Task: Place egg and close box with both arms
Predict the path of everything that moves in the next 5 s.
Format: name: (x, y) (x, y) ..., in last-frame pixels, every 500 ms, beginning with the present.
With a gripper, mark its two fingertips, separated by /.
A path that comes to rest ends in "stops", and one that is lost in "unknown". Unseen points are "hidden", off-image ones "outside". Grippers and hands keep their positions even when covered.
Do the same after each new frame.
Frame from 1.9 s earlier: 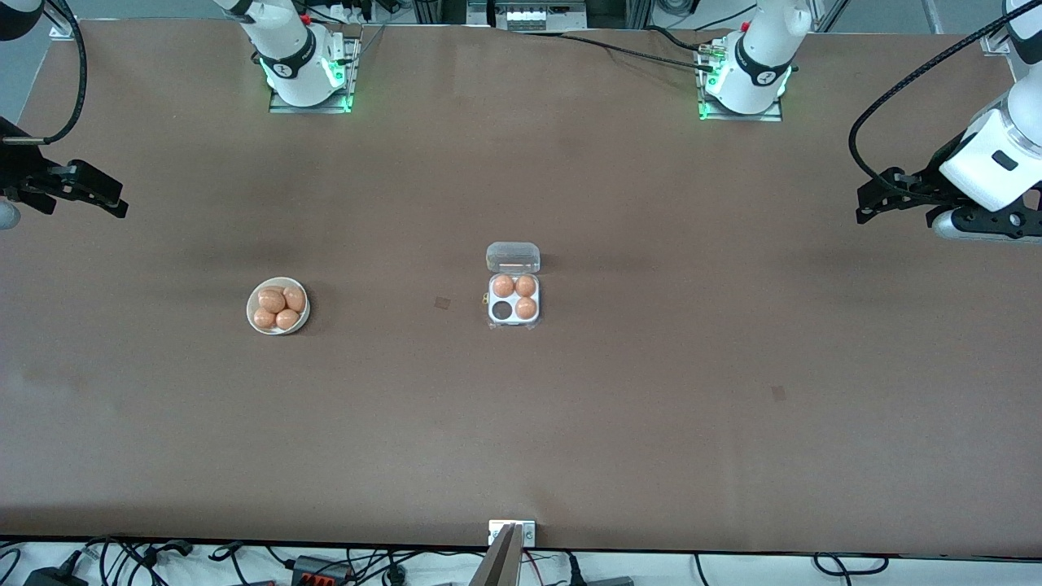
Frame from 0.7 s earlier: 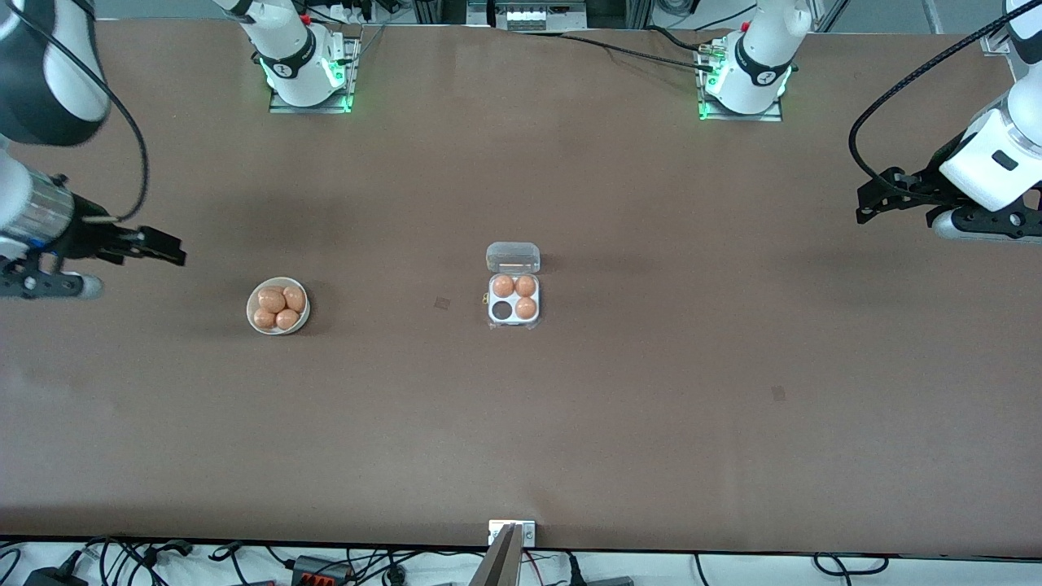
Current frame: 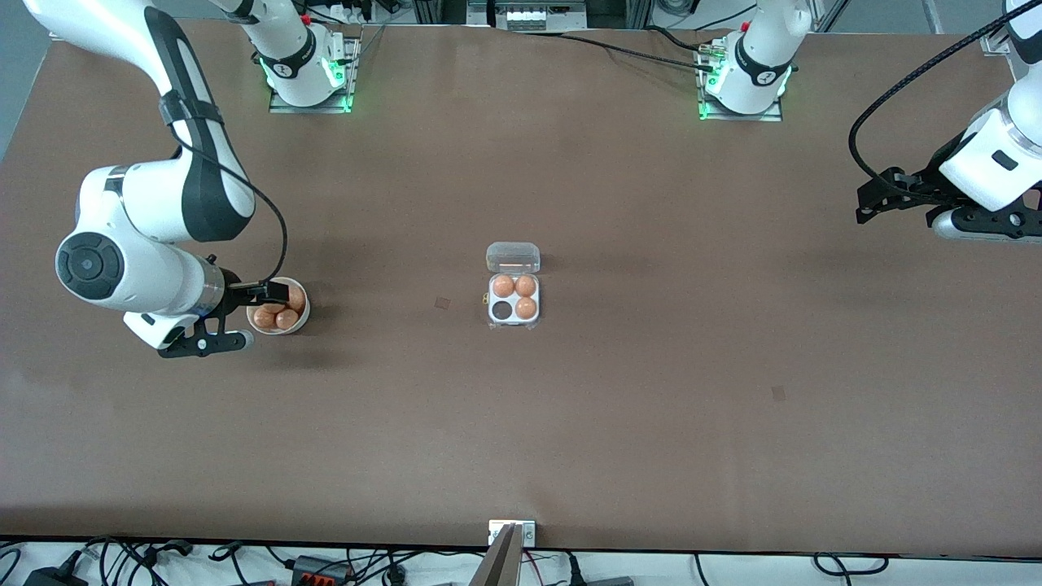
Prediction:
brown egg: (274, 301) (274, 301) (274, 301) (279, 302) (335, 316) (392, 329) (446, 341) (468, 329) (489, 318) (502, 310) (502, 308)
robot's right gripper: (231, 304)/(280, 299) (243, 301)/(287, 298) (248, 302)/(292, 300) (259, 300)/(287, 299) (260, 306)/(282, 306) (341, 334)/(366, 330) (430, 337)/(454, 335) (480, 314)/(503, 315) (485, 309)/(507, 310) (488, 305)/(510, 305) (488, 301)/(510, 302)

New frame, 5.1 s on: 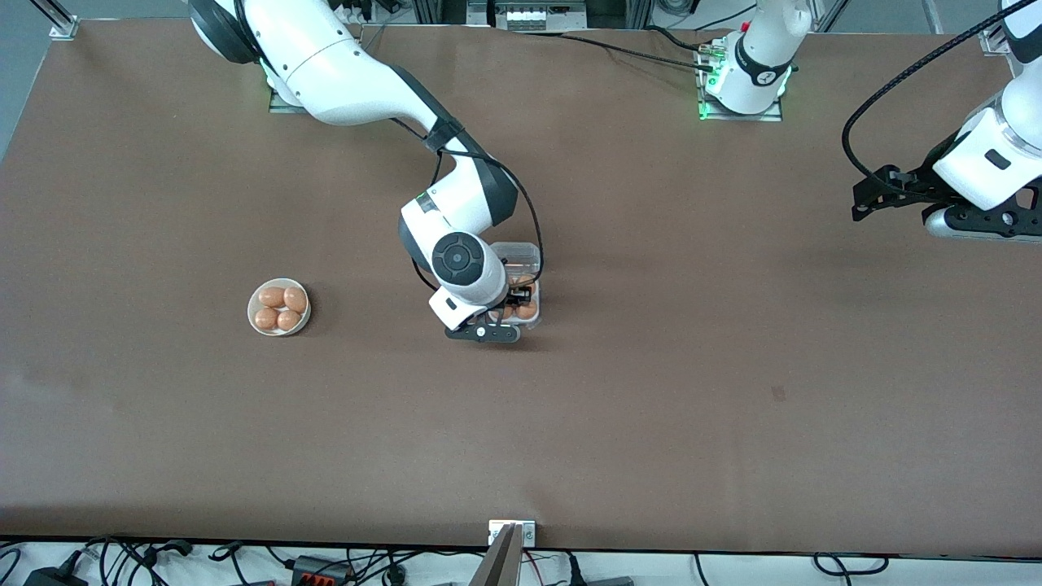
robot's left gripper: (856, 215)/(921, 220) (852, 215)/(917, 220) (850, 214)/(915, 220) (850, 214)/(915, 220) (850, 214)/(915, 220) (852, 215)/(917, 220) (848, 212)/(913, 217) (833, 220)/(892, 227) (826, 219)/(843, 222) (712, 187)/(713, 187) (593, 179)/(594, 179)
robot's right gripper: (484, 300)/(513, 302) (433, 306)/(482, 312) (276, 297)/(333, 306) (181, 295)/(243, 303) (123, 280)/(188, 290) (84, 275)/(147, 286) (39, 262)/(102, 270) (51, 255)/(116, 261) (71, 229)/(133, 234) (85, 206)/(145, 211) (75, 204)/(136, 209)

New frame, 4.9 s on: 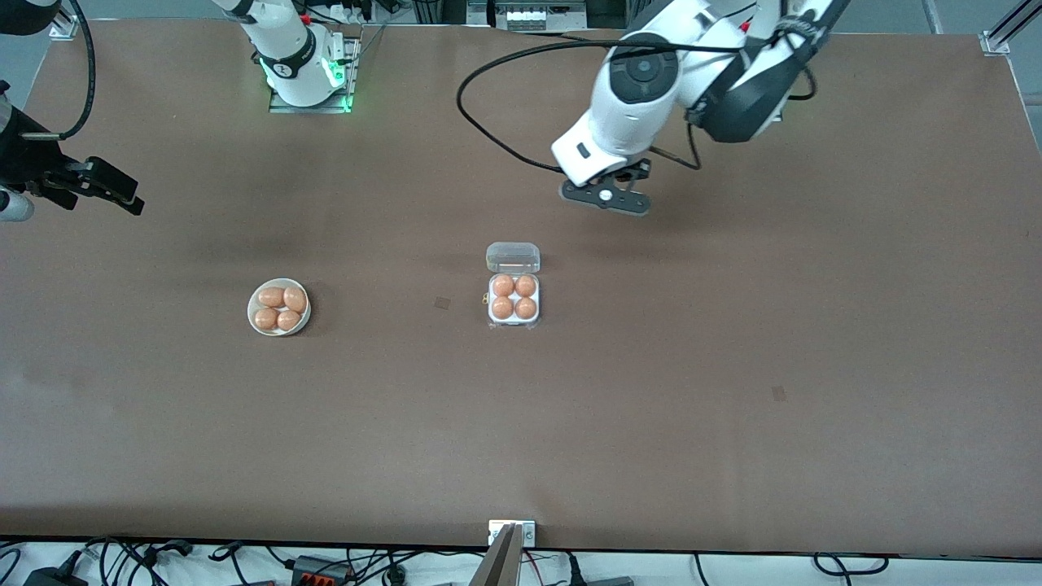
robot's left gripper: (602, 180)/(603, 180) (536, 196)/(537, 196) (516, 240)/(517, 240) (513, 301)/(513, 301) (546, 282)/(546, 282) (651, 283)/(652, 283) (756, 271)/(771, 275) (806, 254)/(867, 261) (826, 246)/(889, 251) (861, 218)/(928, 221) (876, 203)/(943, 205)

